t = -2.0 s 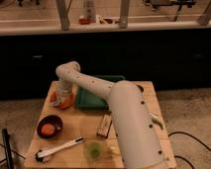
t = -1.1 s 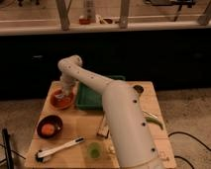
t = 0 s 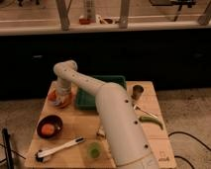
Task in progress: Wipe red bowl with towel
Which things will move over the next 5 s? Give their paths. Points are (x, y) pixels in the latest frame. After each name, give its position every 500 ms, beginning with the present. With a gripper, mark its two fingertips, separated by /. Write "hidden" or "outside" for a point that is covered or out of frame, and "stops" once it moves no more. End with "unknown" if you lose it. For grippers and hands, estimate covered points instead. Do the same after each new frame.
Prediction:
small grey towel: (58, 102) (60, 99) (58, 97) (55, 99) (59, 101) (62, 98) (58, 96) (56, 98) (55, 97) stops
robot's right gripper: (61, 103)/(60, 103) (65, 100)/(64, 99) (63, 97)/(62, 96) (59, 100)/(58, 99) (63, 103)/(62, 102) (67, 99)/(66, 99) (63, 97)/(63, 96) (59, 99)/(58, 99) (60, 99)/(58, 99) (59, 98)/(58, 98) (59, 98)/(58, 97)

